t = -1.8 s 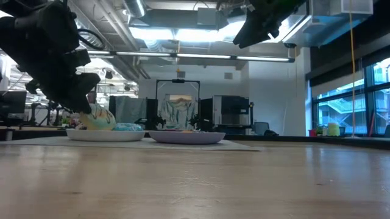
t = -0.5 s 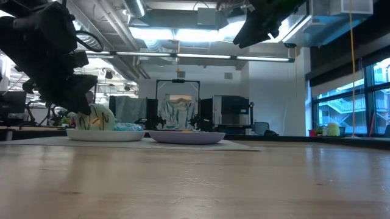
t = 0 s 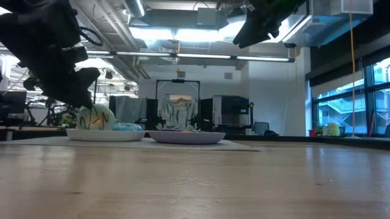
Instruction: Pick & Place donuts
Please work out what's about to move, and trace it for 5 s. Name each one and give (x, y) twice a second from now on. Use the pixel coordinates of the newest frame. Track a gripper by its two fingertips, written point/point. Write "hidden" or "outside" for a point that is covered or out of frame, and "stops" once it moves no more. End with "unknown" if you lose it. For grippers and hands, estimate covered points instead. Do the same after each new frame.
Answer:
small tan donut: hidden hidden hidden hidden hidden hidden hidden hidden hidden (232, 54) (206, 87)
robot's left gripper: (82, 106)/(92, 107) (79, 109)/(90, 110) (91, 84)/(101, 83) (132, 40)/(138, 32) (150, 12)/outside (139, 8)/outside (139, 8)/outside (140, 9)/outside (141, 8)/outside outside outside
robot's right gripper: (234, 44)/(239, 48) (234, 44)/(240, 48) (236, 43)/(241, 49) (270, 23)/(259, 39) (311, 1)/(287, 34) outside outside outside outside (251, 49)/(250, 52) (210, 92)/(210, 91)

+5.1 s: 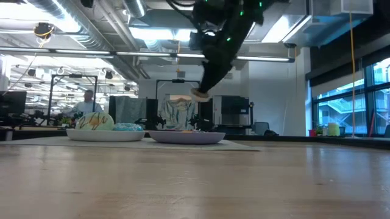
small tan donut: (200, 96) (187, 106) (186, 115) (185, 123) (184, 125) (183, 127) (183, 128) (182, 128) (183, 130) (183, 133) (183, 133)
robot's left gripper: outside outside outside outside outside outside (152, 61)/(157, 57) (167, 104)/(174, 105) (173, 119)/(180, 120) (173, 115)/(180, 115) (157, 40)/(160, 32)
robot's right gripper: (201, 94)/(202, 94) (191, 108)/(192, 108) (190, 116)/(191, 117) (186, 122)/(187, 121) (185, 122)/(187, 122) (185, 129)/(189, 128) (184, 129)/(189, 127) (183, 127)/(188, 126) (183, 127)/(188, 126) (185, 120)/(191, 120) (229, 50)/(229, 60)

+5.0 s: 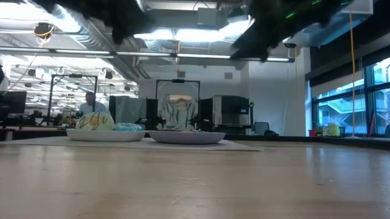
robot's left gripper: (157, 40)/(160, 32) outside (100, 23)/(94, 11) (104, 36)/(98, 25) (104, 49)/(99, 38) stops
robot's right gripper: (229, 50)/(229, 60) outside outside/(304, 3) outside/(305, 1) outside/(302, 15) (317, 15)/(299, 34) (319, 24)/(305, 41) (313, 47)/(303, 61) (319, 47)/(305, 61) stops

